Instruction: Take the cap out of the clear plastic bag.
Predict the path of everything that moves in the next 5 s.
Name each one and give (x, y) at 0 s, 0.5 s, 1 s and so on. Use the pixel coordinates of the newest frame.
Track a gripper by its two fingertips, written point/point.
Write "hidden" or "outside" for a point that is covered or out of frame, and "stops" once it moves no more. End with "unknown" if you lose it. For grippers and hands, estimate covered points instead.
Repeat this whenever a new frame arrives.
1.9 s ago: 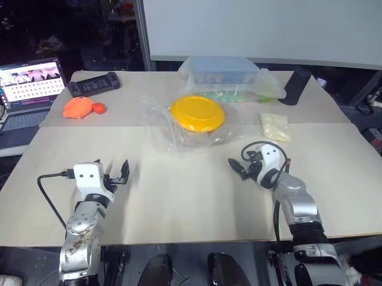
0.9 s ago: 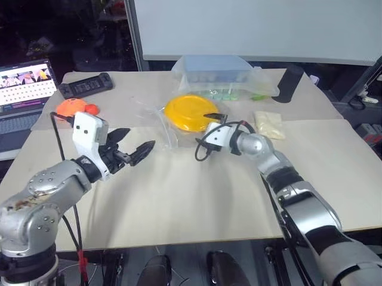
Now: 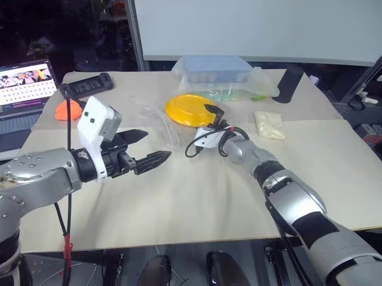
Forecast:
yellow plastic plate: (192, 111) (192, 109) (233, 102) (274, 94) (284, 102) (281, 114) (279, 116) (285, 118) (286, 119) (282, 118) (281, 117)
left gripper: (149, 133)/(172, 152) (152, 133)/(174, 154) (154, 136)/(177, 155) (157, 138)/(179, 157) (158, 140)/(180, 159) (157, 141)/(179, 160) (133, 131)/(158, 144) (120, 127)/(147, 135) (120, 129)/(147, 136) stops
right gripper: (198, 125)/(204, 104) (199, 116)/(201, 109) (238, 109)/(238, 107) (276, 103)/(275, 105) (295, 109)/(293, 109) (299, 116)/(305, 108) (260, 111)/(276, 101) (229, 133)/(241, 115) (220, 144)/(225, 124) (214, 138)/(216, 129) (215, 133)/(216, 130)

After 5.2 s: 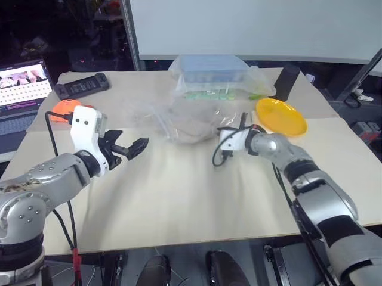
yellow plastic plate: (281, 117) (285, 119) (289, 120) (291, 121) (293, 121) (294, 120) (295, 117) (293, 114) (292, 114) (289, 113) (292, 114)
clear plastic bag: (188, 120) (193, 141) (199, 154) (201, 157) (203, 156) (219, 150) (245, 141) (255, 150) (263, 150) stops
beige cloth cap: (197, 120) (198, 139) (205, 147) (207, 149) (208, 148) (223, 147) (246, 144) (254, 151) (260, 152) stops
left gripper: (123, 131)/(149, 138) (130, 135)/(154, 146) (140, 141)/(162, 154) (154, 144)/(167, 166) (173, 142)/(178, 153) (206, 137)/(208, 139) (245, 129)/(247, 132) (243, 133)/(245, 136) (245, 136)/(247, 139) (242, 137)/(244, 139) (241, 139)/(242, 141)
right gripper: (217, 130)/(217, 128) (234, 145)/(233, 136) (254, 151)/(254, 133) (254, 182)/(256, 159) (232, 194)/(239, 173) (216, 186)/(222, 173) (198, 176)/(201, 174) (233, 173)/(235, 170) (255, 170)/(249, 153) (247, 166)/(248, 163) (251, 159)/(252, 157)

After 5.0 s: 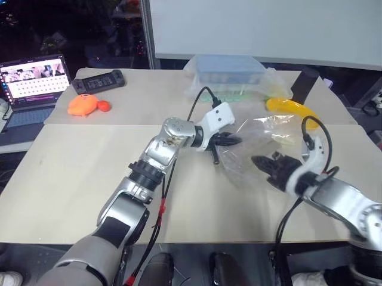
clear plastic bag: (261, 149) (245, 144) (228, 138) (223, 134) (227, 149) (212, 150) (187, 141) (180, 137) (190, 137) (203, 141) (215, 153)
beige cloth cap: (259, 152) (245, 146) (229, 140) (225, 138) (230, 154) (218, 152) (193, 142) (188, 138) (198, 141) (210, 146) (222, 158)
left gripper: (241, 139)/(242, 141) (230, 135)/(232, 137) (217, 128)/(219, 130) (219, 133)/(220, 135) (219, 138)/(220, 141) (196, 132)/(198, 134) (177, 137)/(178, 140) (178, 141)/(180, 143) (190, 136)/(192, 139) (198, 136)/(200, 139) (198, 141)/(199, 143)
right gripper: (251, 159)/(252, 157) (241, 161)/(243, 159) (225, 154)/(226, 152) (225, 157)/(227, 155) (246, 172)/(247, 170) (237, 163)/(239, 161) (207, 146)/(209, 144) (197, 140)/(199, 138) (204, 154)/(205, 152) (220, 170)/(222, 168) (241, 183)/(243, 180)

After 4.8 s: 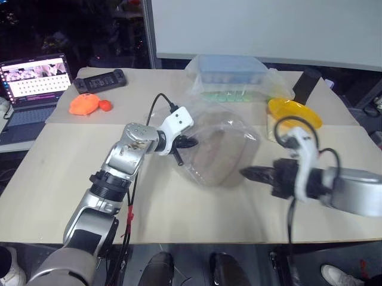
yellow plastic plate: (295, 114) (289, 113) (289, 111) (288, 110) (285, 109) (288, 111) (288, 111) (285, 111) (282, 112) (288, 113) (286, 113)
clear plastic bag: (212, 144) (220, 167) (198, 142) (177, 117) (155, 111) (149, 101) (162, 106) (158, 110) (154, 114) (175, 130) (170, 135)
beige cloth cap: (220, 150) (224, 170) (204, 149) (183, 128) (162, 123) (159, 113) (180, 126) (211, 95) (242, 64) (218, 98) (206, 120)
left gripper: (197, 141)/(199, 143) (199, 142)/(200, 144) (189, 139)/(190, 142) (180, 137)/(181, 139) (155, 132)/(156, 134) (148, 122)/(150, 124) (167, 122)/(169, 124) (166, 133)/(167, 136) (164, 145)/(166, 147) (172, 152)/(174, 154) (174, 151)/(176, 152)
right gripper: (239, 172)/(241, 170) (244, 198)/(247, 196) (217, 172)/(218, 170) (189, 147)/(190, 144) (174, 138)/(175, 135) (169, 125)/(171, 122) (185, 138)/(187, 136) (235, 106)/(237, 103) (285, 74)/(287, 70) (242, 110)/(244, 107) (227, 136)/(229, 134)

